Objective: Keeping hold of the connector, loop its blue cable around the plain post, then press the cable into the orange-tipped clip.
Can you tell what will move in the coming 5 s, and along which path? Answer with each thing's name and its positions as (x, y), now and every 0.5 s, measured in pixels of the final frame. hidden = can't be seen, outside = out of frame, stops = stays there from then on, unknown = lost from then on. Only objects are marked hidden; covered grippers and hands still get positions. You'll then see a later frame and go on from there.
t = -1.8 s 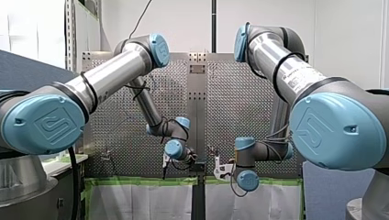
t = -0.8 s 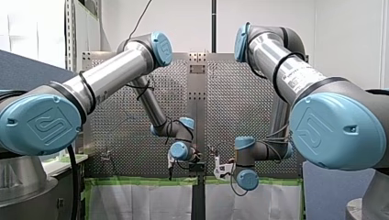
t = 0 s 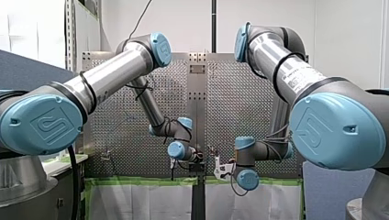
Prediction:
robot's left gripper: (201, 158) (199, 158) (201, 159) (200, 156) (201, 153) (201, 152) (201, 151) (200, 152) (198, 152) (197, 151) (196, 149)
robot's right gripper: (234, 165) (234, 165) (236, 164) (238, 162) (240, 160) (241, 160) (241, 159) (241, 158) (241, 158) (242, 165) (242, 159)

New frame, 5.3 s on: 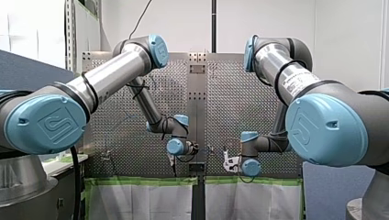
blue cable with connector: (213, 150) (213, 150) (213, 150) (211, 151) (208, 153) (206, 154) stops
robot's left gripper: (196, 149) (196, 149) (195, 150) (191, 155) (184, 163) (182, 161) stops
robot's right gripper: (242, 159) (242, 159) (241, 159) (239, 161) (237, 162) (228, 158) (226, 159) (229, 154) (235, 160) (227, 163) (231, 163)

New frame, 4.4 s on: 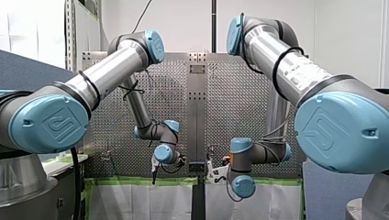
robot's left gripper: (182, 162) (181, 162) (178, 160) (183, 164) (193, 155) (198, 140) (195, 146) (194, 146) (195, 146) (194, 146) (191, 148)
robot's right gripper: (228, 163) (230, 163) (235, 162) (239, 161) (241, 161) (242, 164) stops

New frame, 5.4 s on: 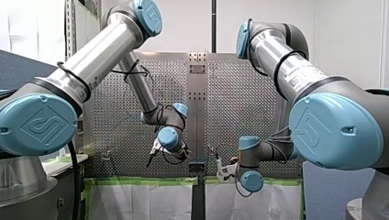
robot's left gripper: (185, 155) (193, 155) (197, 161) (194, 155) (193, 139) (189, 132) (182, 141) (178, 143) (181, 150) (187, 151) (186, 150)
robot's right gripper: (236, 164) (230, 162) (229, 161) (231, 162) (231, 161) (228, 160) (225, 161) (228, 162) (227, 162) (225, 163) (224, 164)

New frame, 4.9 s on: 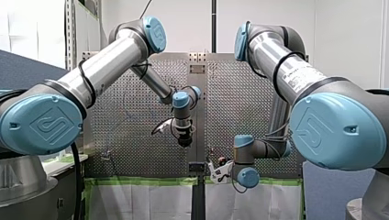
blue cable with connector: (205, 156) (205, 156) (205, 156) (204, 157) (204, 159) (203, 161) stops
robot's left gripper: (186, 149) (189, 152) (188, 163) (189, 169) (188, 174) (187, 176) (183, 187) (183, 188) (181, 188) (180, 186) (184, 181)

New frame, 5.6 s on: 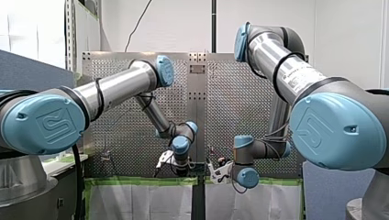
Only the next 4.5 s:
blue cable with connector: (203, 162) (204, 161) (205, 160) (206, 159) (208, 157) (211, 157) (215, 156) (216, 154) stops
robot's left gripper: (184, 175) (182, 179) (182, 172) (184, 170) (181, 167) (186, 162) (192, 156) (198, 145) (197, 148) (198, 153)
robot's right gripper: (224, 164) (225, 164) (229, 163) (232, 164) (233, 162) (238, 162) (240, 158) (244, 156) (247, 155) (250, 155)

